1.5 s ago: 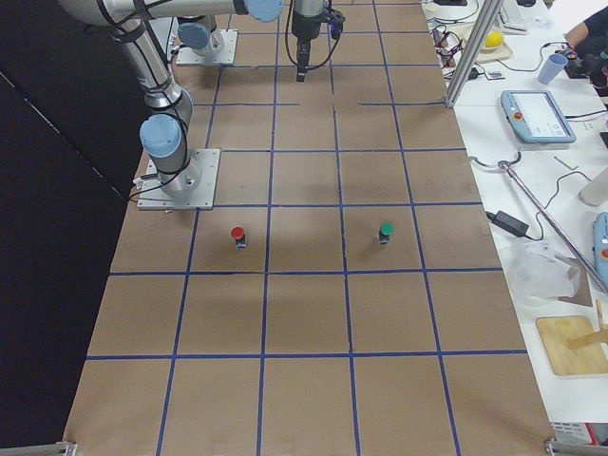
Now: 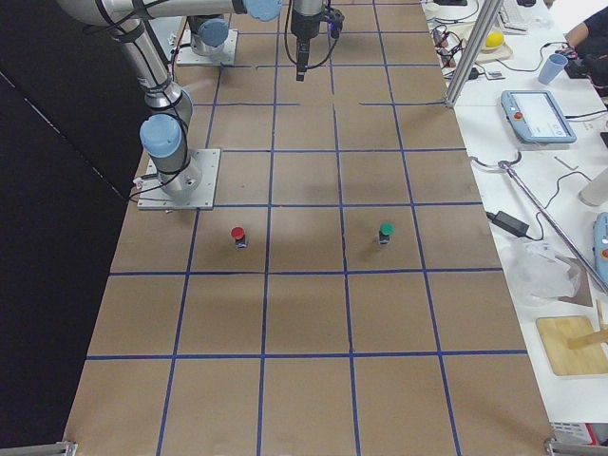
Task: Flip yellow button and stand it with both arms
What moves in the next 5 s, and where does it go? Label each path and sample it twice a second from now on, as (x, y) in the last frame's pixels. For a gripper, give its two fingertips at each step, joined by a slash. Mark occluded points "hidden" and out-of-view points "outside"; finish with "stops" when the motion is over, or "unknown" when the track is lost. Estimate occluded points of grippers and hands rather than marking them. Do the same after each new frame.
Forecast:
robot's left gripper: outside outside (320, 2)/(311, 11) (321, 7)/(312, 14) (320, 9)/(312, 16) (320, 11)/(313, 18) (319, 13)/(315, 16) (325, 4)/(321, 7) (332, 15)/(328, 16) (333, 14)/(332, 9) outside
robot's right gripper: (301, 63)/(300, 81) (302, 63)/(301, 81) (302, 63)/(301, 81) (302, 63)/(301, 81) (303, 63)/(302, 81) (303, 63)/(302, 81) (303, 64)/(302, 81) (303, 62)/(303, 80) (307, 58)/(301, 76) (319, 42)/(303, 61) (336, 23)/(312, 41)

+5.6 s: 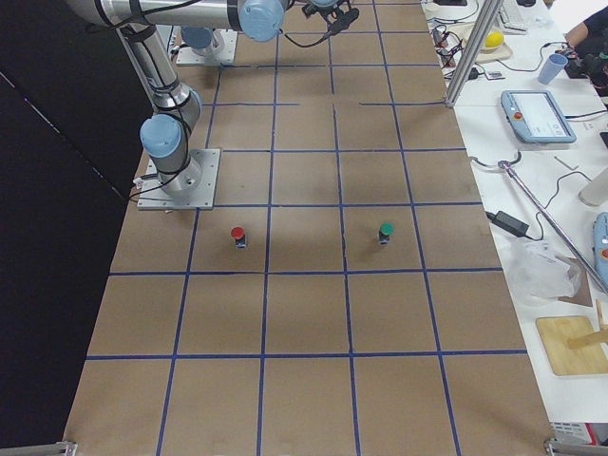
robot's right gripper: outside/(317, 11) outside/(313, 3) outside outside outside outside outside outside outside outside outside

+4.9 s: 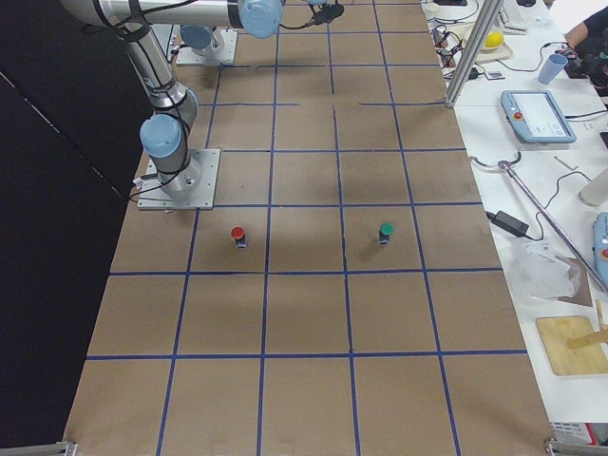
robot's right gripper: outside outside outside outside outside outside outside outside outside outside (342, 29)/(330, 36)

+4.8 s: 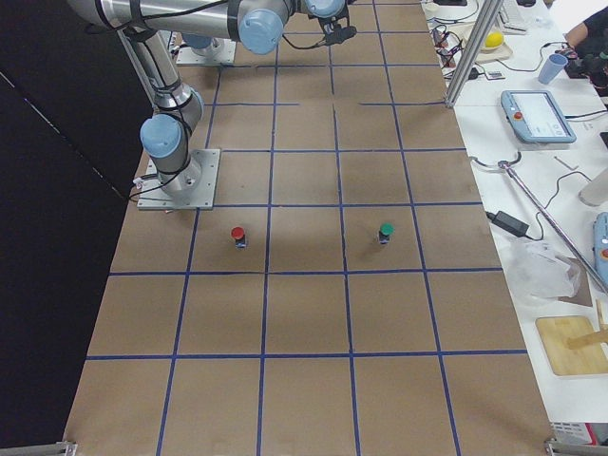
yellow push button: hidden hidden (323, 112) (326, 161) (323, 201) (319, 219) (318, 229) stops
robot's left gripper: outside (326, 4)/outside (323, 2)/(327, 0) outside/(327, 4) outside outside stops
robot's right gripper: (343, 8)/(330, 13) (333, 56)/(324, 65) (323, 109)/(320, 119) (327, 161)/(323, 169) (323, 202)/(317, 208) (319, 220)/(310, 224) (320, 230)/(310, 233) (319, 232)/(309, 234) (323, 229)/(306, 234) (330, 214)/(311, 223) (336, 168)/(318, 182)

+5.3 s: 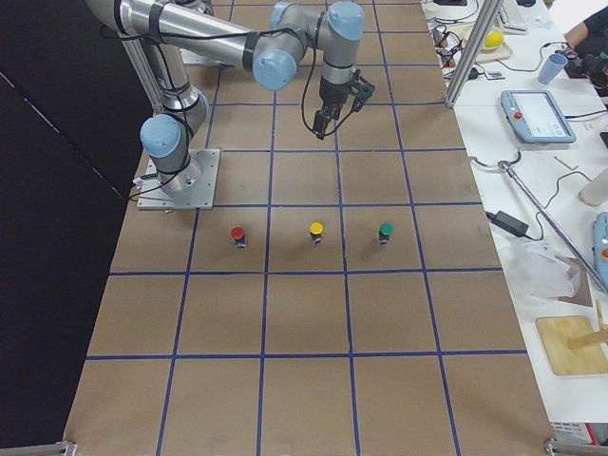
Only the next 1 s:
robot's right gripper: (335, 120)/(320, 138) (311, 77)/(303, 96) (302, 70)/(300, 89)

